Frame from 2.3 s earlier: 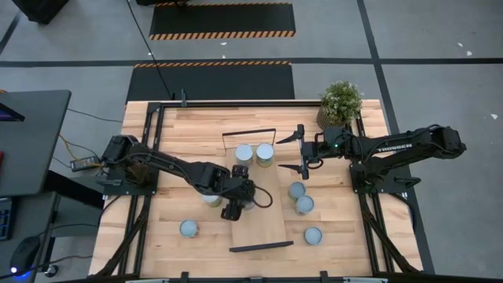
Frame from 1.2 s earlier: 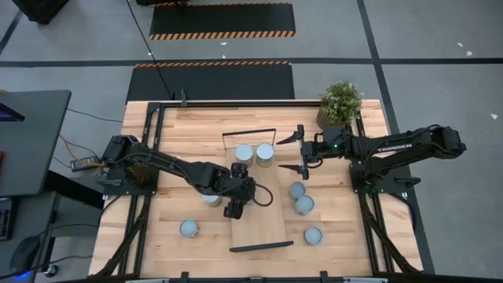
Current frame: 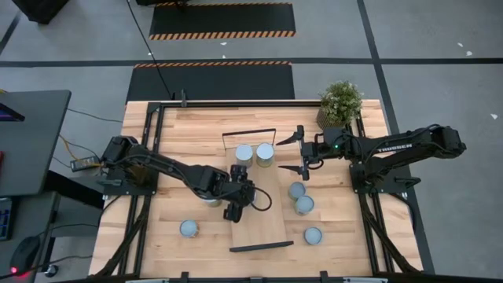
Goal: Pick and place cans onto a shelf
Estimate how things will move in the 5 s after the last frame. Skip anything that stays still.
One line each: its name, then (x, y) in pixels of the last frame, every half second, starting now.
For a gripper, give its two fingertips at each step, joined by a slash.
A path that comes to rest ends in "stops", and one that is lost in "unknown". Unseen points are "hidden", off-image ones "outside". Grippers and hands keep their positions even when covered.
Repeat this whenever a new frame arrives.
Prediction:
purple-labelled tin can: (248, 197) (249, 197) (249, 197) (250, 196) (249, 195) (250, 193) (251, 191) (252, 188) (254, 187) (255, 185) (256, 182)
robot's left gripper: (249, 184)/(247, 204) (250, 184)/(247, 206) (253, 184)/(249, 207) (256, 180)/(254, 203) (252, 184)/(251, 207) (251, 184)/(248, 206) (249, 181)/(244, 201) (247, 170)/(245, 189) (248, 162)/(246, 180) (249, 159)/(246, 177) (261, 178)/(256, 196)

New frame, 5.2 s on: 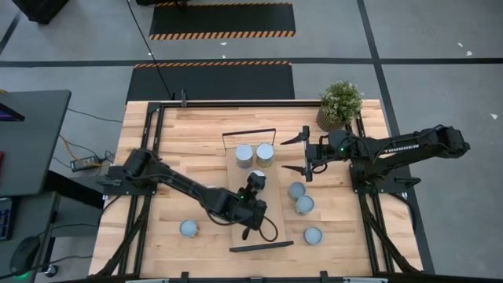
robot's left gripper: (265, 177)/(257, 191) (272, 173)/(263, 189) (261, 167)/(253, 184) (258, 160)/(249, 175) (261, 159)/(253, 176) (254, 166)/(246, 184) (247, 172)/(242, 194) (221, 180)/(226, 201) (198, 186)/(205, 207) (192, 195)/(199, 214) (202, 192)/(211, 207)

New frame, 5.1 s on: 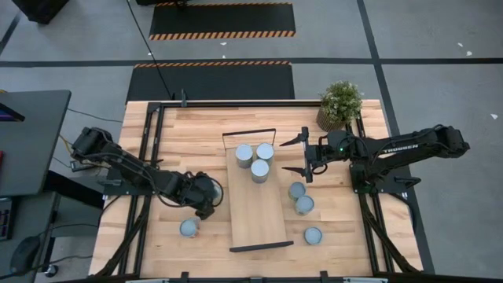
green-labelled tin can: (212, 193) (214, 188) (216, 184) (226, 180) (240, 185) (241, 181) stops
robot's left gripper: (203, 190)/(212, 205) (209, 190)/(217, 204) (206, 186)/(213, 199) (219, 172)/(225, 186) (236, 176)/(240, 190) (237, 174)/(240, 188) (237, 169)/(240, 185) (238, 170)/(240, 186) (238, 171)/(240, 186) (238, 171)/(241, 188) (238, 166)/(241, 186)

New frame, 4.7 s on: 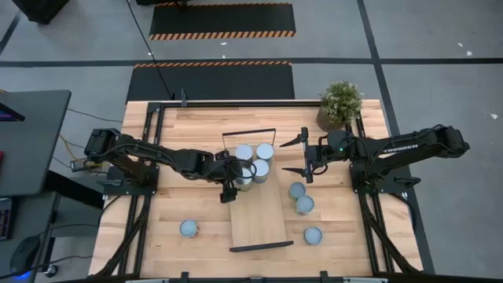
robot's left gripper: (238, 170)/(241, 190) (238, 165)/(240, 185) (239, 165)/(240, 186) (237, 159)/(240, 180) (238, 161)/(240, 182) (223, 160)/(227, 181) (221, 167)/(224, 188) (225, 168)/(229, 189) (228, 167)/(234, 188) (228, 172)/(233, 193) (227, 174)/(232, 194)
robot's right gripper: (282, 169)/(280, 147) (282, 169)/(280, 147) (282, 169)/(280, 147) (282, 169)/(280, 147) (282, 169)/(280, 147) (282, 168)/(281, 148) (282, 170)/(282, 150) (281, 174)/(279, 155) (279, 175)/(276, 156) (271, 175)/(268, 157) (274, 173)/(271, 154)

